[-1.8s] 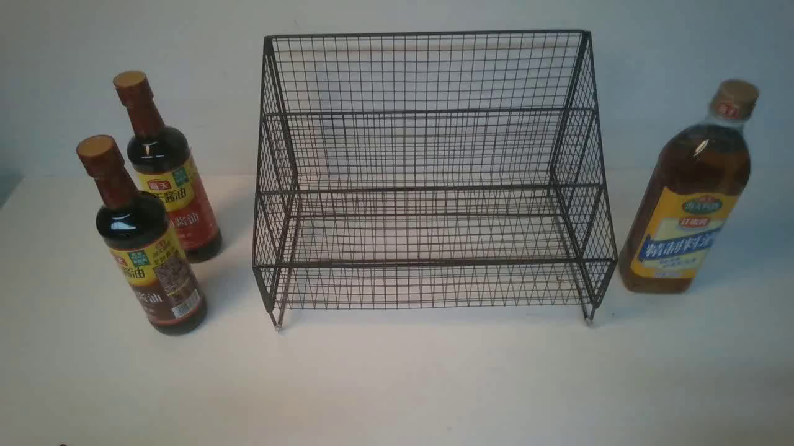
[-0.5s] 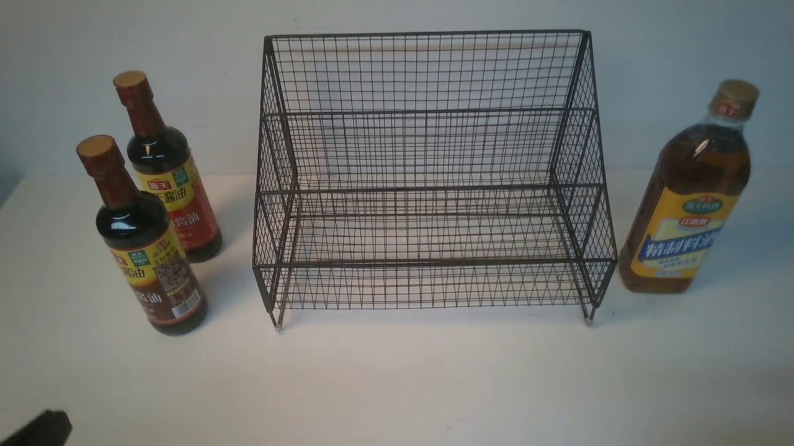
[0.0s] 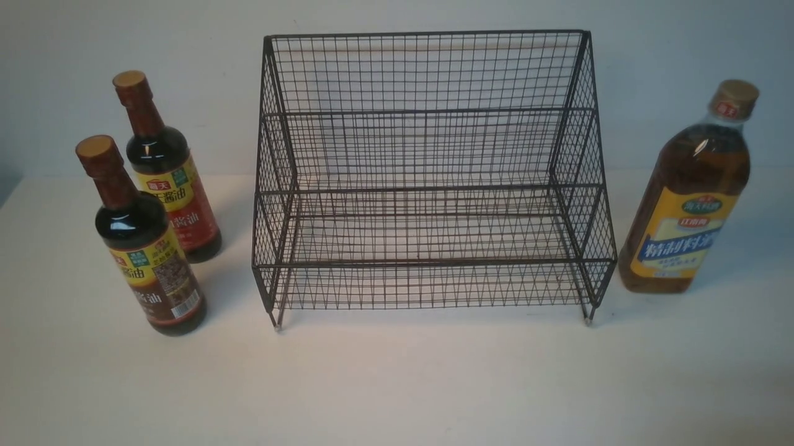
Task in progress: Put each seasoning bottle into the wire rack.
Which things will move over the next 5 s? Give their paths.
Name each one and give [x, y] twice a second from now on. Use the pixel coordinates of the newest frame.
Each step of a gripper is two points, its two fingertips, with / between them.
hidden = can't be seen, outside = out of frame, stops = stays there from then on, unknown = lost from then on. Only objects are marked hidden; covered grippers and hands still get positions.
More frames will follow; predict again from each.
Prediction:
soy sauce bottle with brown label: [146, 242] [146, 242] [146, 242] [146, 242] [128, 239] [133, 169] [191, 118] [270, 109] [336, 110] [354, 150] [360, 157]
robot's left gripper: outside [44, 207]/[56, 207] [53, 185]/[111, 177] [93, 171]/[144, 165] [111, 179]/[142, 179] [38, 64]/[76, 63] outside outside [332, 2]/[359, 6] [354, 80]/[378, 85] [353, 88]/[384, 94]

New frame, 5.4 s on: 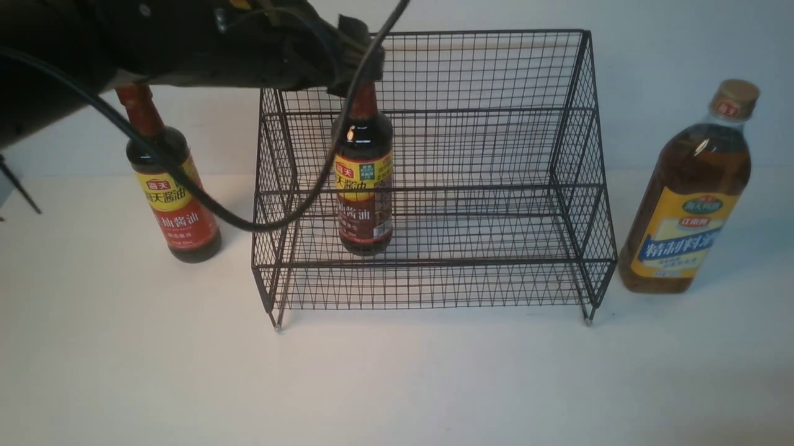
soy sauce bottle with red label: [169, 175] [169, 175] [169, 175] [169, 175] [169, 175] [168, 175] [152, 170] [182, 152] [313, 127] [417, 101] [459, 81]
robot's left gripper: [335, 46]/[378, 54] outside outside [62, 64]/[67, 64] [86, 83]/[135, 85] [117, 88]/[168, 88] [133, 95]/[158, 94] outside outside outside outside

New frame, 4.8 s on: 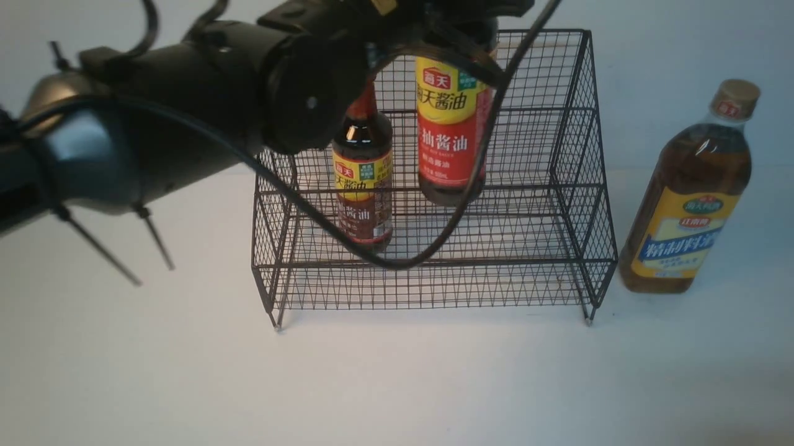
soy sauce bottle with red label: [455, 84] [465, 77] [467, 73] [477, 122] [489, 149] stops
robot's left gripper: outside outside outside [502, 21]/[529, 28] [502, 74]/[530, 81] outside/[547, 13] outside outside outside outside outside

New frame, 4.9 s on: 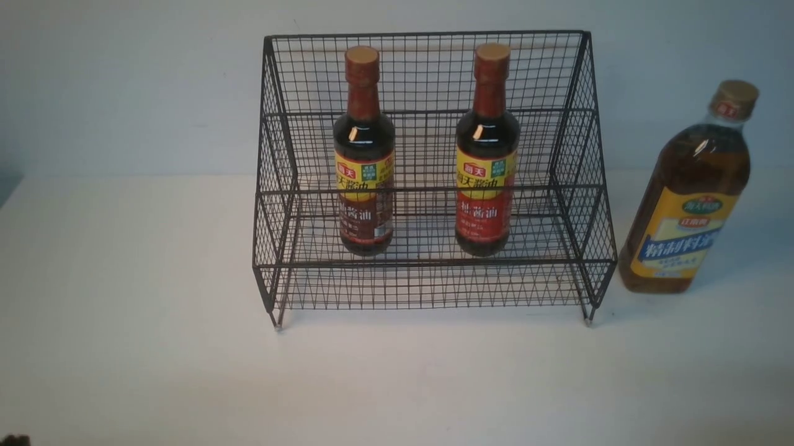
large amber cooking wine bottle: [689, 196] [689, 196] [689, 196] [689, 196] [689, 196] [689, 196] [693, 191] [713, 170] [734, 148] [710, 39] [604, 6]
robot's left gripper: [19, 443]/[19, 443] outside stops
robot's right gripper: outside outside outside outside outside outside [780, 55]/outside [726, 78]/[774, 80] [763, 37]/outside outside outside

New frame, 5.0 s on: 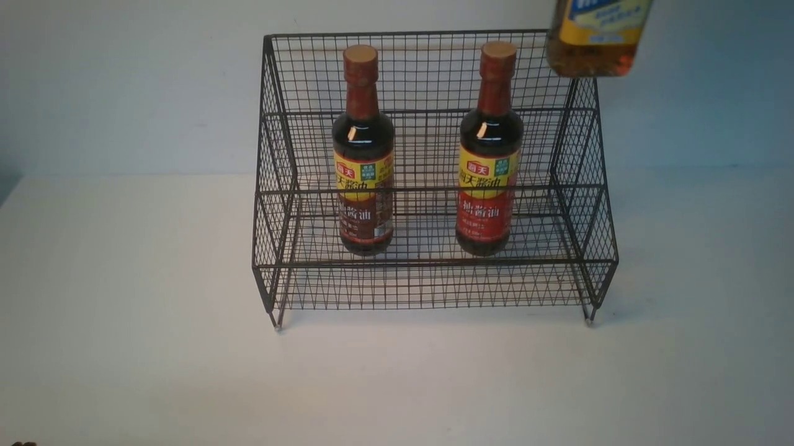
large amber cooking wine bottle: [604, 6] [551, 22] [550, 77] [537, 104] [493, 107] stops

